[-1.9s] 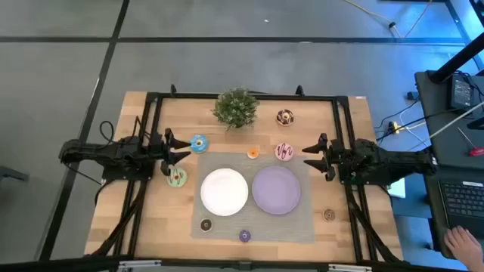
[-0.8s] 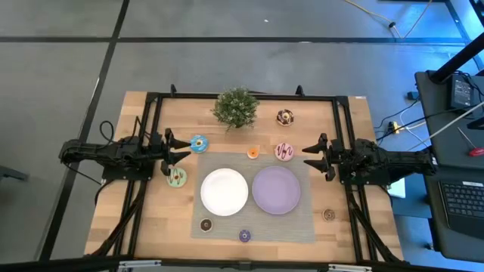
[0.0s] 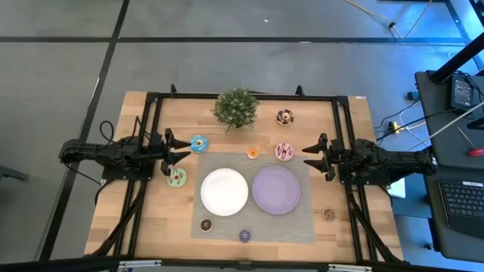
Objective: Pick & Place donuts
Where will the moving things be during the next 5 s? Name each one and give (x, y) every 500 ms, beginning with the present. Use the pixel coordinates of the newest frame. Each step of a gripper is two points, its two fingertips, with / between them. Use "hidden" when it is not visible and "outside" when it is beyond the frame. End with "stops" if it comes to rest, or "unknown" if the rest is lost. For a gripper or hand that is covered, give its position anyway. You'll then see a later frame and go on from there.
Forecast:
pink drizzled donut: (284, 152) (284, 152) (284, 152) (284, 152) (284, 152) (285, 152) (285, 151) (282, 157) (273, 172) (272, 179) (273, 184)
robot's left gripper: (191, 146)/(191, 153) (191, 146)/(191, 153) (191, 143)/(191, 150) (189, 136)/(190, 142) stops
robot's right gripper: (304, 161)/(302, 151) (304, 158)/(302, 150) (310, 135)/(310, 130) (303, 136)/(307, 134) (290, 144)/(297, 143) (285, 151)/(294, 148) (288, 152)/(293, 150) (284, 148)/(285, 147) (275, 172)/(277, 171) (275, 180)/(277, 179) (275, 183)/(280, 179)

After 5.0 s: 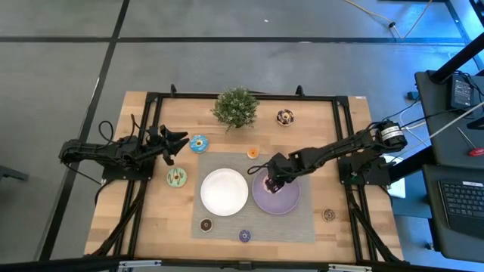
robot's right gripper: (275, 183)/(280, 179) (278, 176)/(285, 172) (288, 178)/(294, 173) (313, 208)/(321, 204) (327, 207)/(338, 205) (329, 210)/(336, 208) (330, 216)/(338, 214) (330, 216)/(337, 214) (329, 213)/(337, 212) (330, 216)/(337, 215) (333, 215)/(334, 215)

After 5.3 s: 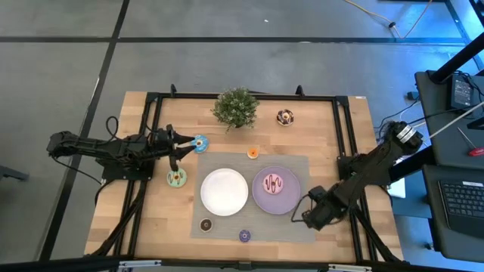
small light brown donut: hidden hidden (258, 177) (251, 176) (249, 177) (249, 177) (250, 178) (248, 178) (239, 176) (225, 167) hidden
robot's left gripper: (196, 140)/(197, 147) (217, 147)/(217, 156) (240, 166)/(237, 176) (246, 169)/(242, 179) (247, 170)/(244, 180) (249, 168)/(246, 178) (251, 172)/(248, 181) (249, 175)/(248, 177) (238, 172)/(237, 173) (224, 165)/(224, 166) (229, 174)/(229, 174)
robot's right gripper: (320, 217)/(322, 216) (277, 171)/(278, 170) (258, 178)/(259, 177) (249, 178)/(250, 177) (248, 177)/(249, 176) (248, 176)/(249, 176) (250, 177)/(250, 177) (250, 178)/(250, 177) (250, 161)/(253, 156) (258, 146)/(263, 141) (260, 149)/(264, 144)

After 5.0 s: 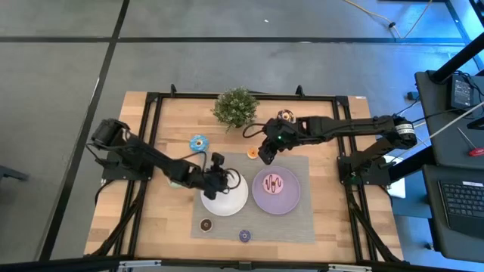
green drizzled donut: (176, 177) (176, 177) (176, 177) (176, 177) (176, 177) (176, 177) (176, 177) (176, 177) (176, 177) (176, 177) (193, 172)
robot's left gripper: (229, 174)/(229, 174) (230, 178)/(229, 179) (230, 179)/(229, 183) (227, 180)/(225, 186) (215, 184)/(213, 191) (186, 175)/(189, 179) (169, 171)/(174, 174) (169, 171)/(174, 174) (167, 169)/(176, 174) (167, 175)/(175, 177) (182, 175)/(185, 175)

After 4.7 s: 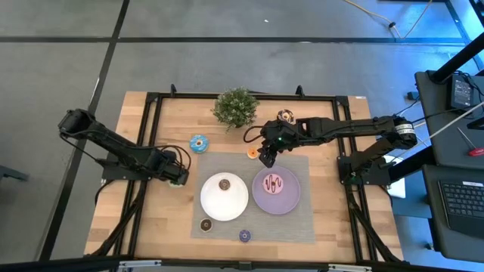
green drizzled donut: (177, 177) (204, 168) (219, 141) (231, 134) (239, 130) (240, 131) (238, 132) (250, 148) (280, 188) (287, 207) (285, 204)
robot's left gripper: (169, 177)/(175, 179) (203, 166)/(204, 166) (217, 138)/(218, 139) (229, 129)/(231, 130) (233, 126)/(235, 127) (235, 127)/(237, 128) (234, 128)/(238, 131) (216, 133)/(227, 142) (210, 147)/(222, 157) (218, 153)/(228, 164) (218, 152)/(229, 163)
robot's right gripper: (258, 151)/(262, 144) (251, 155)/(254, 148) (240, 162)/(241, 153) (242, 141)/(251, 128) (243, 140)/(252, 127) (244, 138)/(249, 130) (246, 135)/(247, 133) (248, 134)/(248, 134) (284, 187)/(284, 187) (290, 203)/(290, 203) (287, 200)/(287, 200)

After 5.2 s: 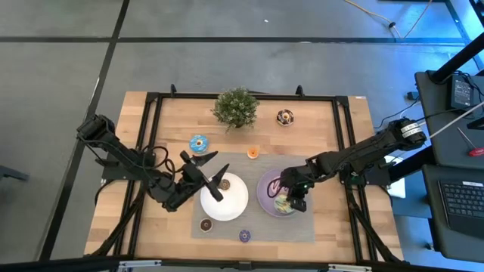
blue sprinkled donut: (198, 144) (198, 144) (198, 144) hidden (198, 144) (198, 144) (201, 141) (222, 138) (236, 137) (239, 137) (241, 136)
robot's left gripper: (218, 152)/(229, 163) (218, 152)/(228, 163) (242, 166)/(247, 178) (206, 153)/(215, 159) (193, 142)/(203, 144) (188, 143)/(198, 143) (194, 142)/(199, 143) (226, 136)/(227, 136) (230, 131)/(231, 133) (235, 131)/(237, 133) (236, 132)/(238, 134)
robot's right gripper: (287, 200)/(287, 199) (290, 197)/(291, 188) (287, 171)/(291, 161) (293, 169)/(297, 159) (290, 164)/(294, 154) (289, 159)/(293, 149) (288, 158)/(293, 148) (259, 155)/(263, 145) (247, 154)/(251, 143) (244, 148)/(249, 139) (248, 142)/(249, 139)

